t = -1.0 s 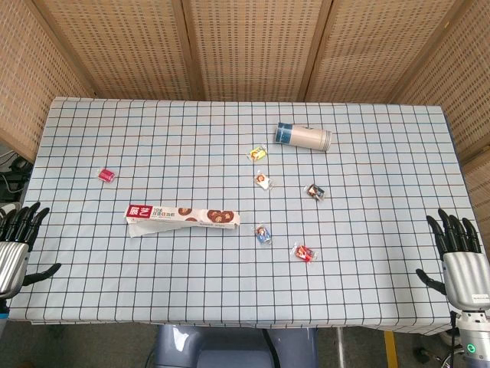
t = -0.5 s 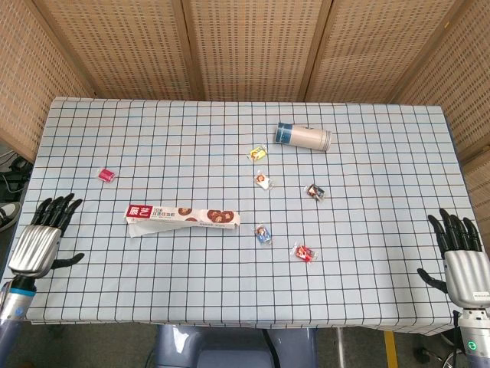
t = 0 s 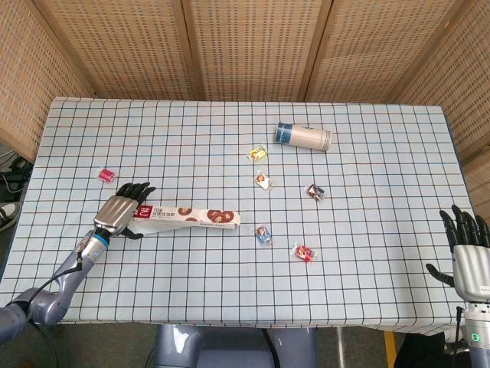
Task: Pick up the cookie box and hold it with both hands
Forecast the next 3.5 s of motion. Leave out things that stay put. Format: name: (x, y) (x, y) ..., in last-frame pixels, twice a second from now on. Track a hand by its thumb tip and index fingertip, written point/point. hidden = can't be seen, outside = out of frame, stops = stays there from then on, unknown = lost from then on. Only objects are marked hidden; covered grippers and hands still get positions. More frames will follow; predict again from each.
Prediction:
long white box with cookie pictures: (183, 218) (184, 219) (185, 217) (216, 209) (267, 208) (299, 212) stops
left robot hand: (142, 235)/(155, 188) (154, 230)/(159, 204) (157, 227)/(159, 206) (186, 219)/(188, 198) (234, 216)/(236, 195) (266, 221)/(267, 199) stops
right robot hand: (426, 265)/(440, 211) (428, 264)/(443, 210) (428, 264)/(442, 211) (406, 259)/(413, 203) (369, 248)/(364, 190) (339, 239)/(328, 183) (330, 230)/(320, 188) (330, 223)/(322, 199)

